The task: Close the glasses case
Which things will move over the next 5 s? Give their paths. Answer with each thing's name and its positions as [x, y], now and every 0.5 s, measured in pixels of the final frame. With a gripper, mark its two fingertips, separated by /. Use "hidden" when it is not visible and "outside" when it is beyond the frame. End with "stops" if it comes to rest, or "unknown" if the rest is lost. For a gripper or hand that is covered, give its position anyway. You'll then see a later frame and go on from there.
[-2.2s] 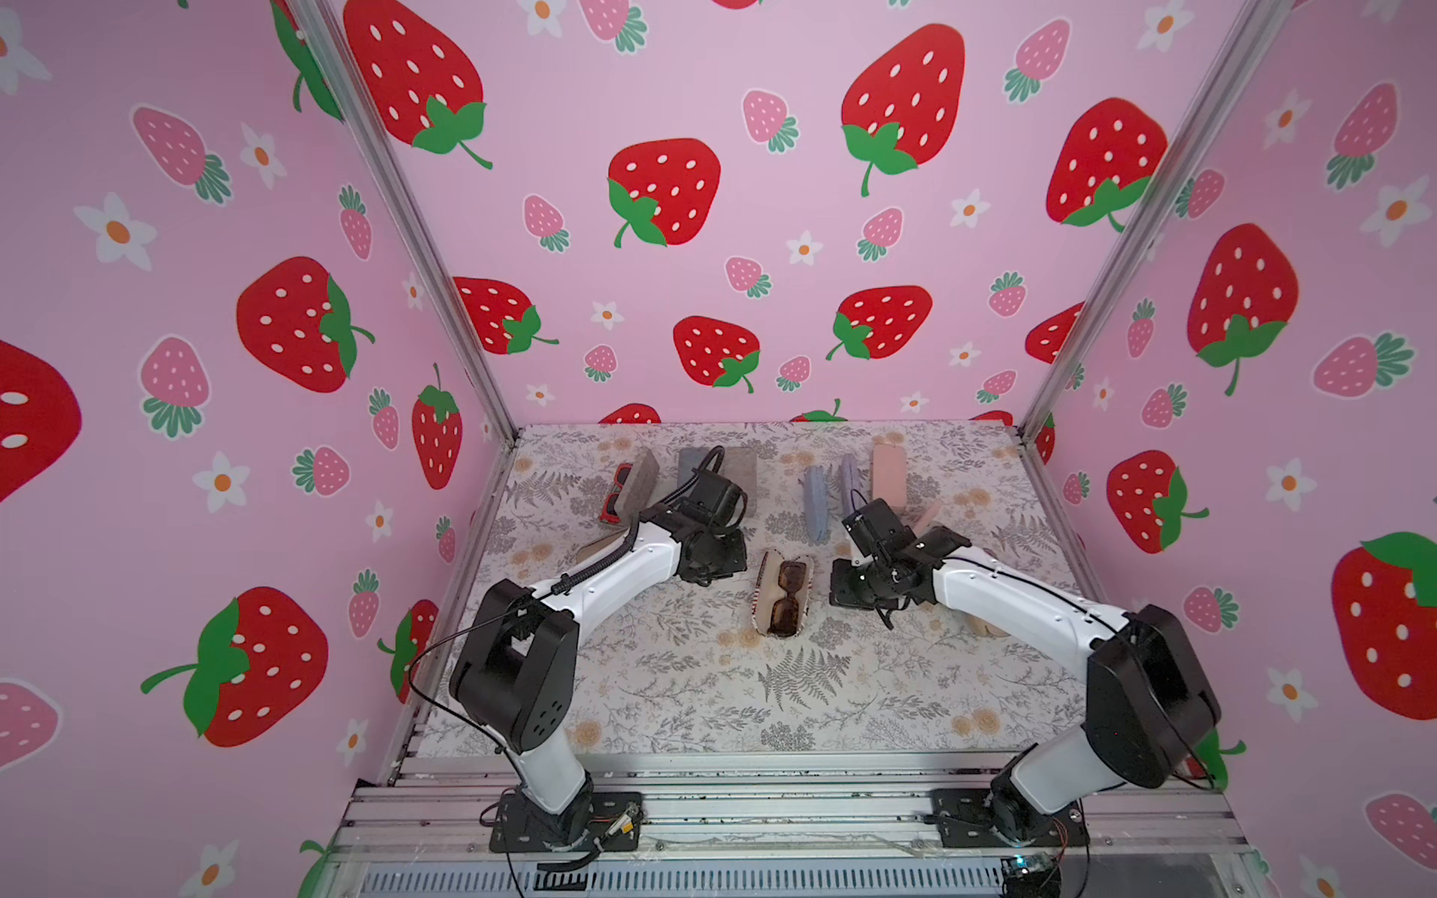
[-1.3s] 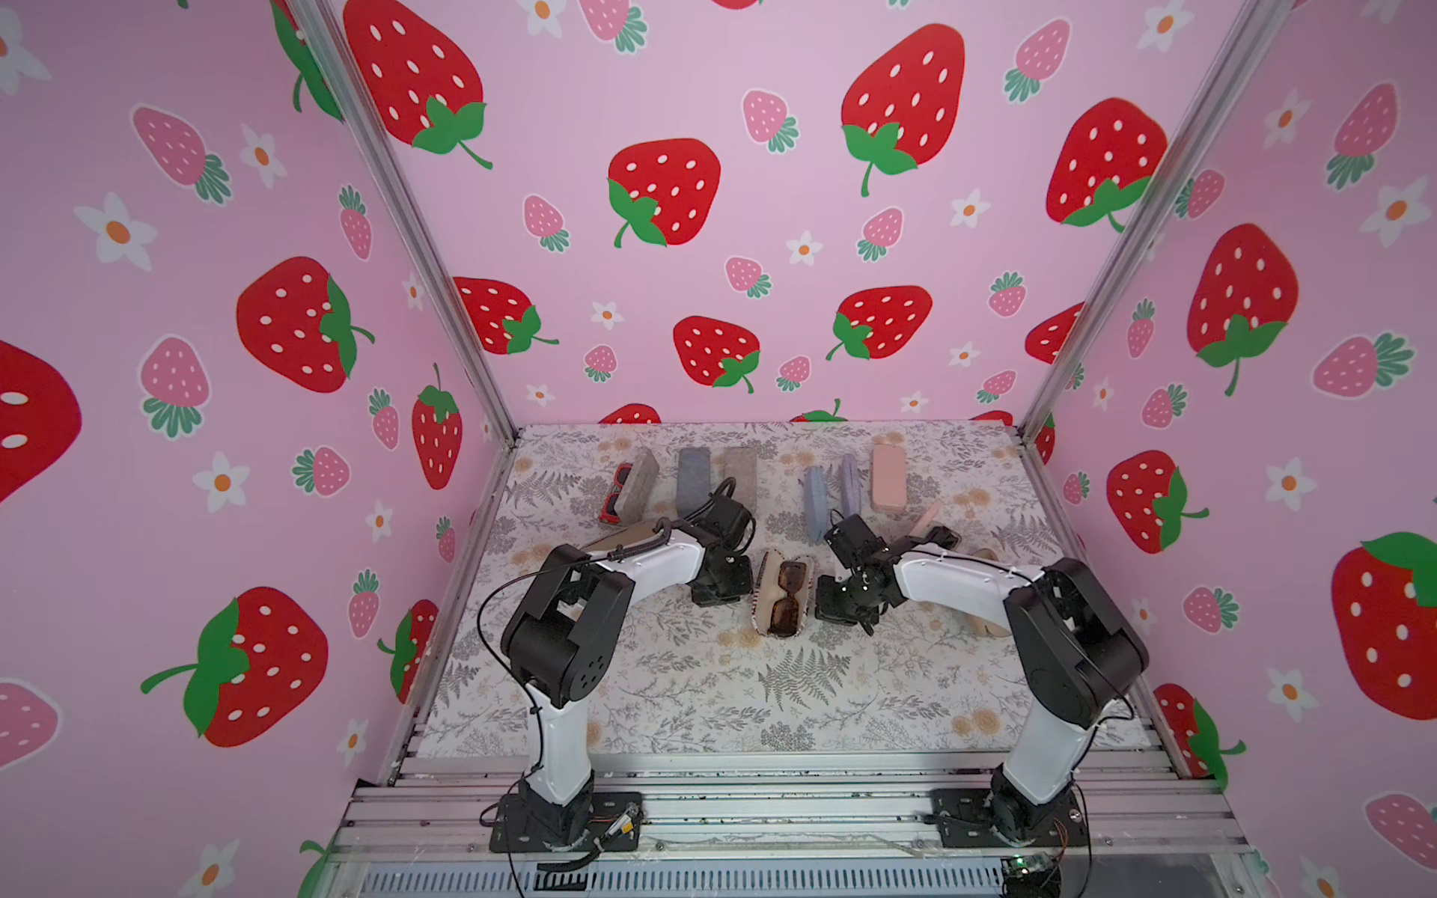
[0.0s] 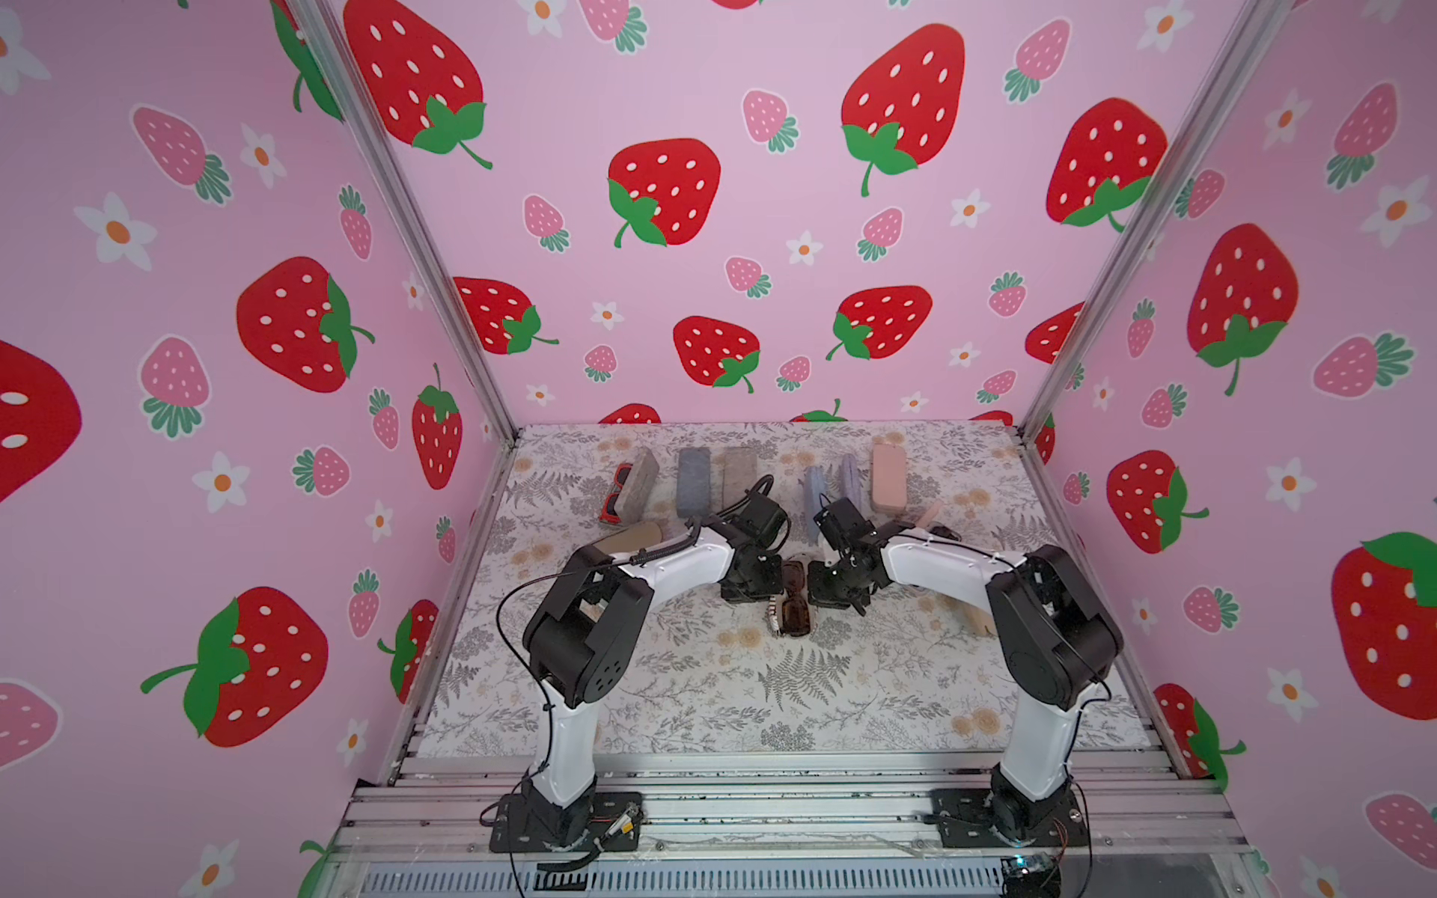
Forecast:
striped glasses case with brown sunglasses: [788, 597] [786, 597] [783, 597] [781, 597] [776, 597] [771, 597] [772, 597] [770, 595] [770, 595] [769, 590] [766, 566]
left gripper: [772, 593]/[781, 588] [771, 593]/[780, 589] [769, 594]/[778, 590] [768, 595]/[777, 590] [766, 594]/[775, 589] [764, 593]/[773, 588] [765, 592]/[774, 588] [756, 593]/[765, 588] [708, 594]/[716, 586] [667, 595]/[674, 583] [656, 604]/[662, 590]
right gripper: [808, 602]/[808, 593] [804, 601]/[804, 592] [801, 600]/[801, 591] [798, 599]/[798, 590] [790, 598]/[790, 589] [782, 597]/[782, 588] [786, 595]/[786, 586] [785, 598]/[786, 586] [771, 598]/[784, 592] [761, 592]/[782, 592] [759, 563]/[775, 566]

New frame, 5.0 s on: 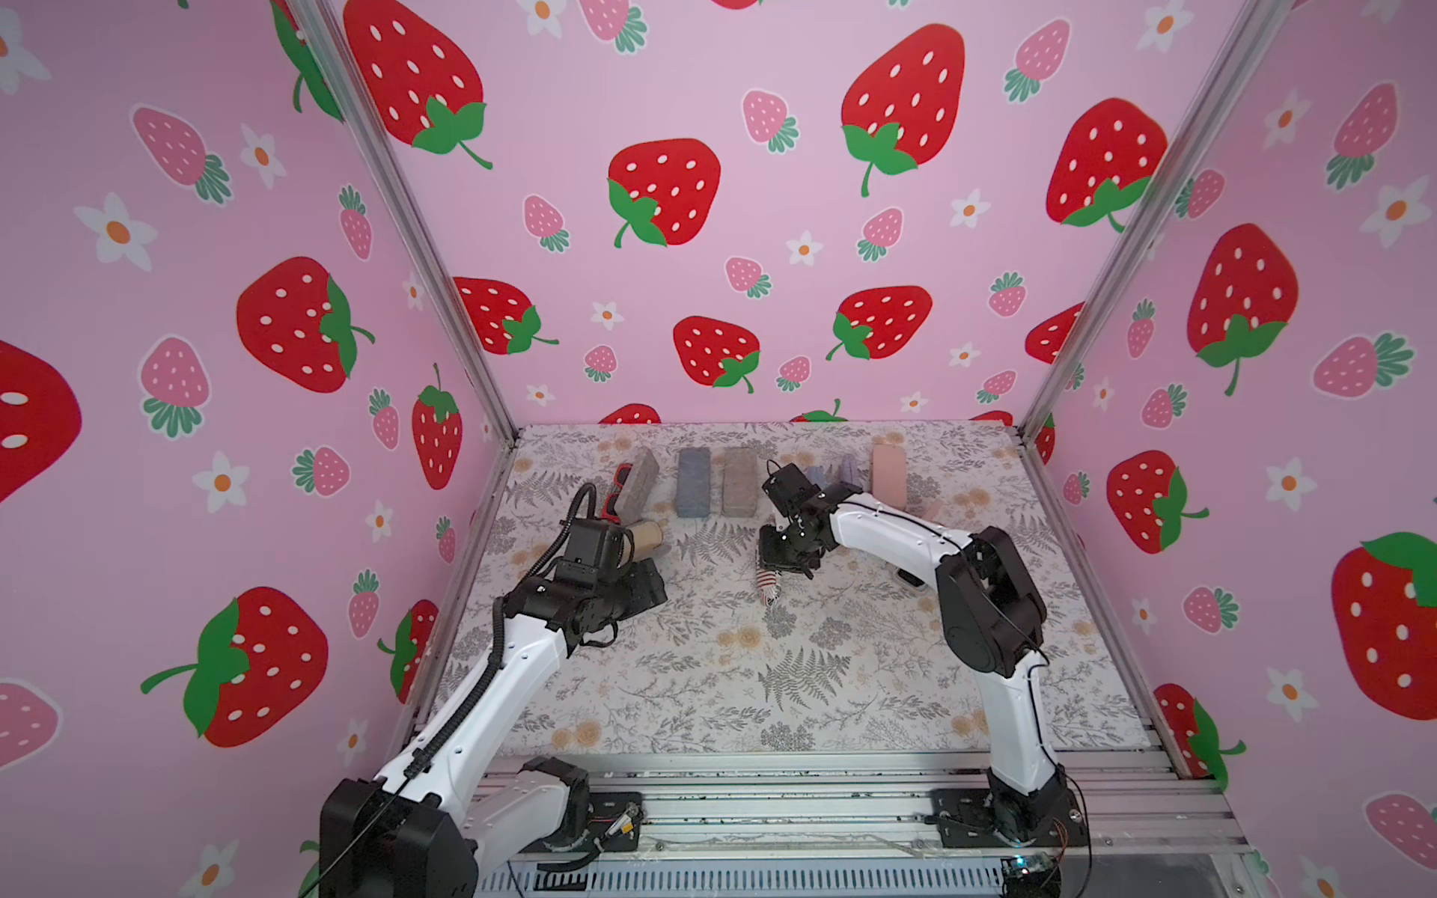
striped glasses case with brown sunglasses: [766, 566] [782, 548] stops
grey glasses case with tan lining: [622, 548] [622, 548] [622, 548] [622, 548] [622, 548] [622, 548] [620, 552] [620, 562] [640, 571] [698, 586] [715, 597]
left gripper: [656, 604]/[662, 590] [652, 604]/[659, 590] [649, 606]/[658, 590] [653, 577]/[662, 561] [642, 550]/[660, 539] [640, 562]/[660, 549] [636, 569]/[654, 558] [637, 568]/[651, 561] [663, 572]/[676, 565] [723, 589]/[736, 585] [740, 600]/[754, 598]
right gripper: [759, 563]/[775, 566] [773, 547]/[789, 550] [784, 550]/[804, 552] [781, 584]/[797, 588] [781, 597]/[795, 602] [777, 597]/[791, 602] [775, 597]/[788, 602] [773, 601]/[786, 606] [770, 605]/[783, 610] [782, 612]/[793, 616] [795, 620]/[804, 622]

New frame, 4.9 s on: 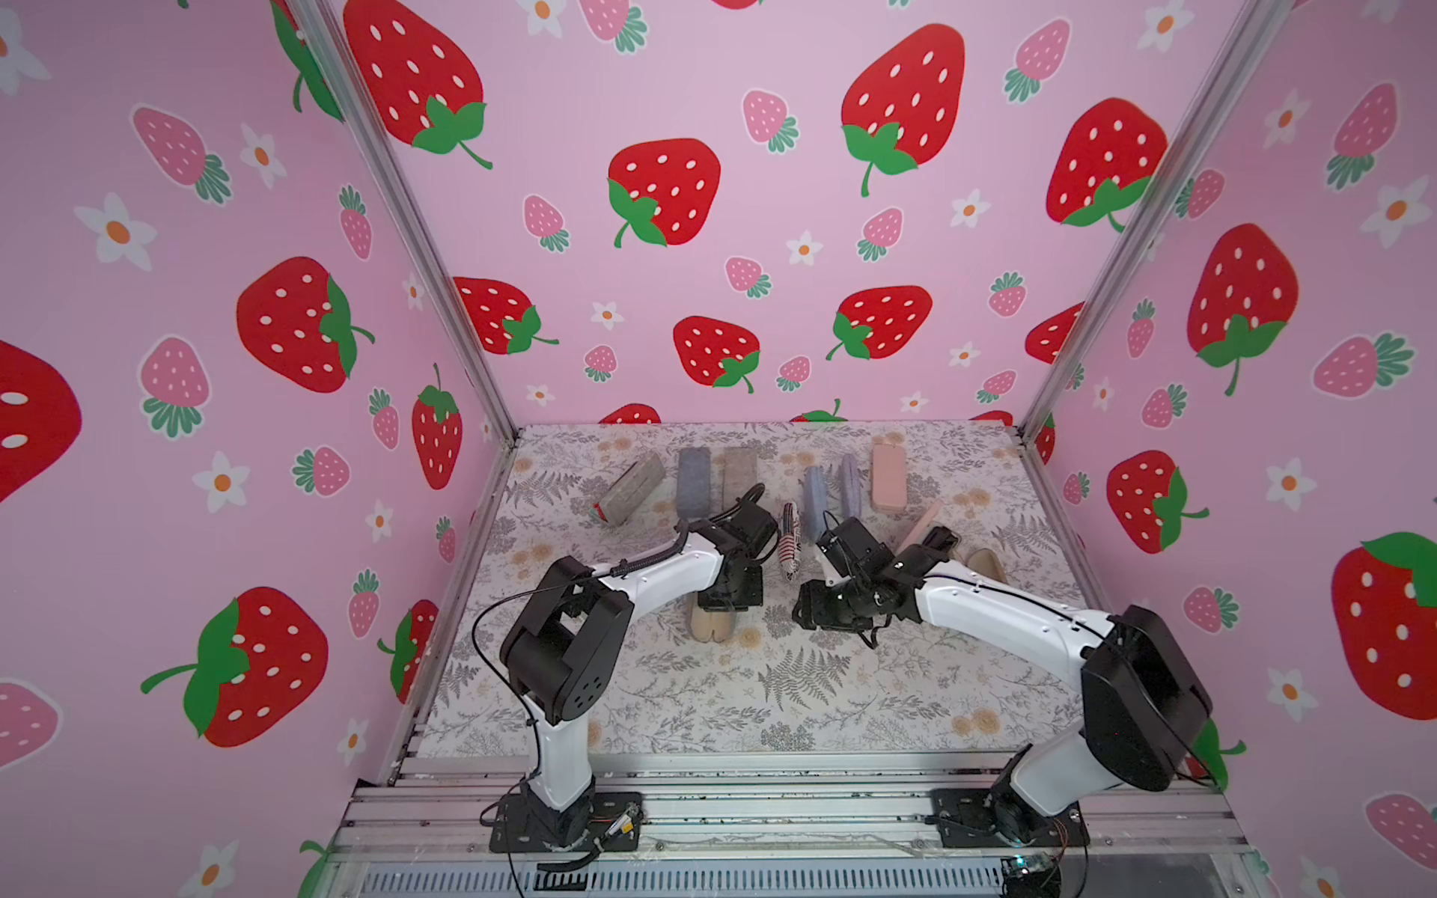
left gripper: [739, 599]/[752, 597] [743, 601]/[761, 598] [740, 587]/[760, 584] [697, 596]/[711, 590] [675, 603]/[685, 596] [684, 607]/[693, 601] [705, 603]/[712, 596] [715, 600]/[723, 595] stops
right gripper: [795, 620]/[804, 622] [795, 620]/[804, 622] [794, 619]/[803, 621] [778, 605]/[787, 607] [762, 598]/[771, 600] [750, 599]/[759, 601] [746, 599]/[755, 602] [746, 599]/[754, 602] [739, 597]/[748, 599] stops

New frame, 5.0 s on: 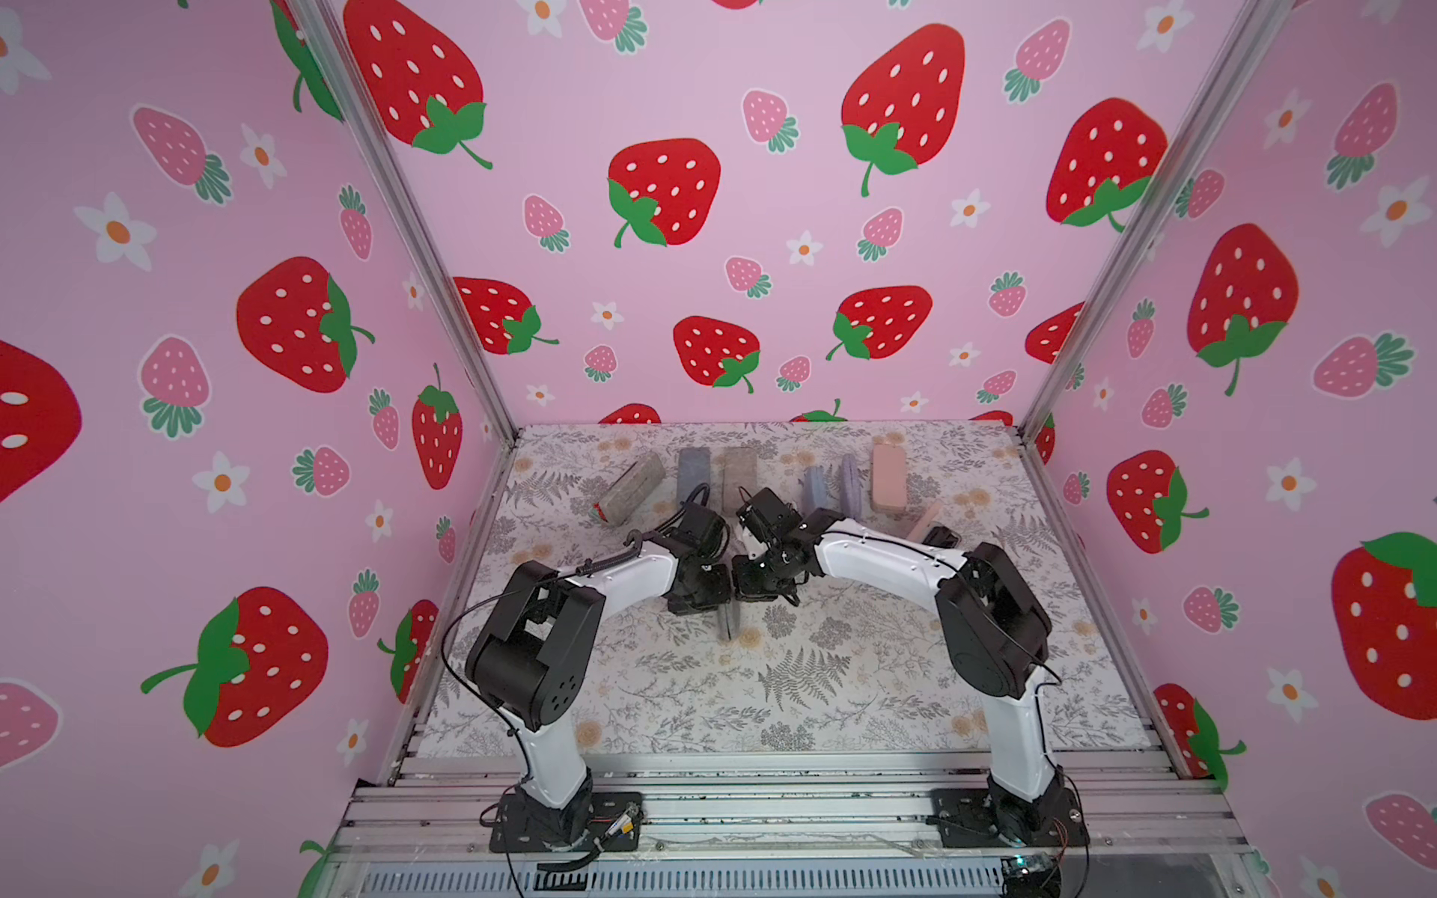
grey glasses case with tan lining: [727, 599] [730, 599] [731, 598] [735, 589] [739, 576] [746, 563] stops
pink glasses case with black sunglasses: [921, 546] [921, 546] [921, 546] [921, 546] [921, 546] [921, 546] [920, 546] [911, 551] [887, 576] [846, 612] [808, 632]
left gripper: [721, 602]/[730, 597] [716, 588]/[730, 581] [724, 599]/[747, 594] [730, 593]/[754, 589] [733, 575]/[754, 572] [739, 559]/[757, 557] [743, 551]/[766, 549] [738, 552]/[762, 549] [724, 586]/[745, 580] [712, 624]/[729, 615] [708, 641]/[723, 632]
right gripper: [734, 593]/[743, 595] [743, 593]/[754, 597] [798, 570]/[812, 576] [836, 557]/[853, 564] [863, 549]/[882, 558] [887, 541]/[907, 550] [894, 540]/[908, 548] [889, 549]/[900, 554] [863, 579]/[875, 583] [819, 619]/[830, 621] [782, 645]/[793, 647]

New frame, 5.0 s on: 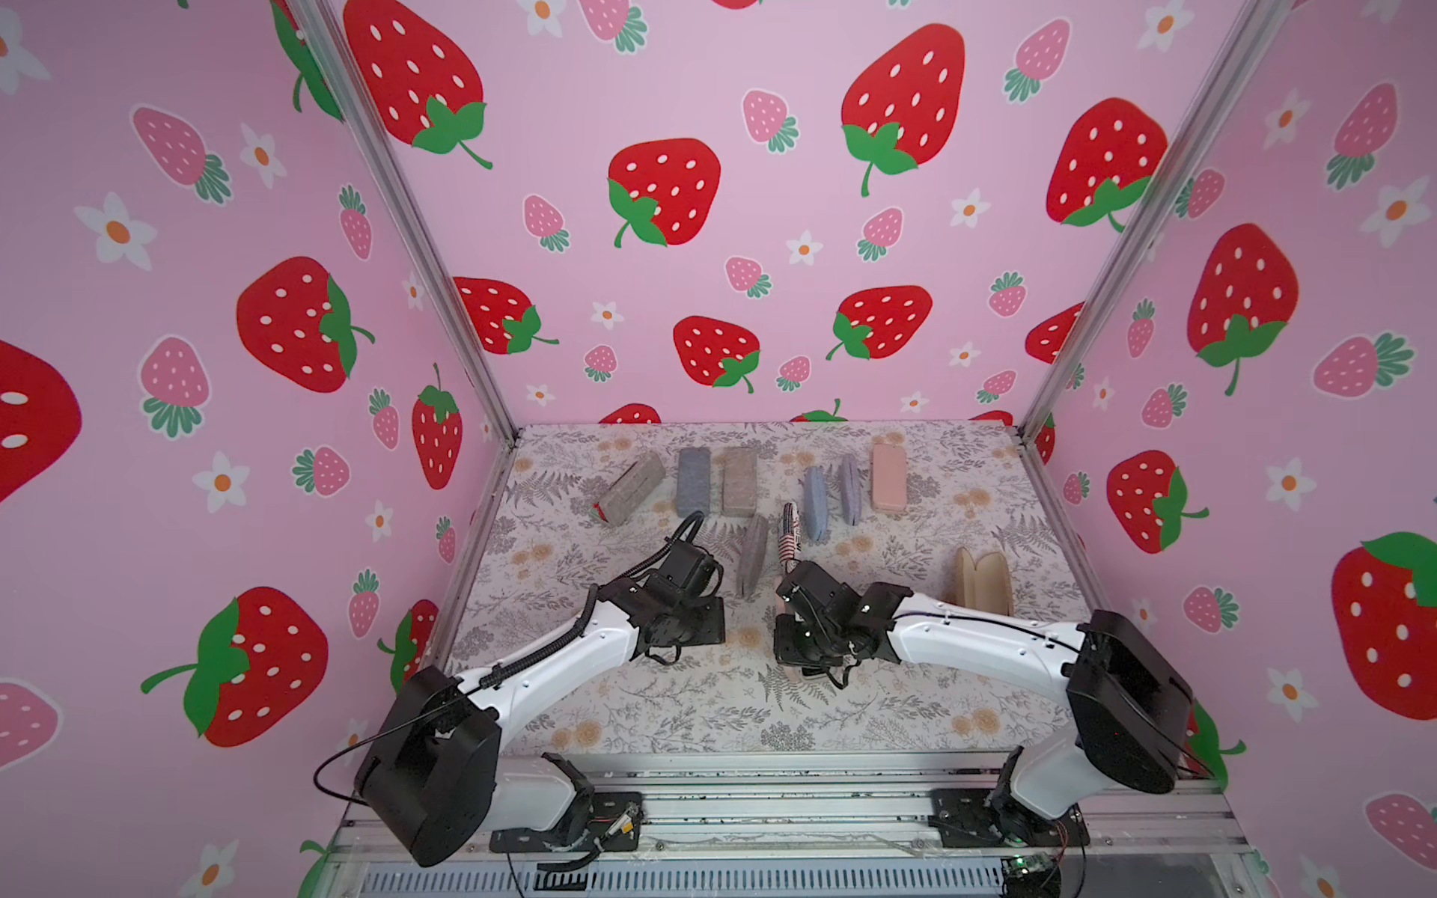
pink glasses case with black sunglasses: [806, 633] [806, 633] [808, 633] [811, 633] [813, 633] [813, 633] [816, 636] [813, 638] [787, 640] [751, 638] [741, 638]
left gripper: [707, 642]/[723, 633] [718, 647]/[732, 638] [749, 640]/[760, 632] [779, 633]/[788, 626] [806, 626]/[817, 620] [813, 626]/[824, 620] [818, 632]/[829, 625] [816, 639]/[827, 631] [778, 634]/[789, 623] [728, 637]/[739, 626] [710, 635]/[721, 624]
right gripper: [779, 647]/[790, 649] [770, 644]/[790, 649] [811, 642]/[825, 648] [851, 640]/[860, 647] [855, 638]/[862, 642] [842, 631]/[849, 635] [842, 629]/[849, 633] [836, 629]/[842, 634] [812, 633]/[818, 637] [777, 625]/[784, 630] [784, 622]/[790, 626]

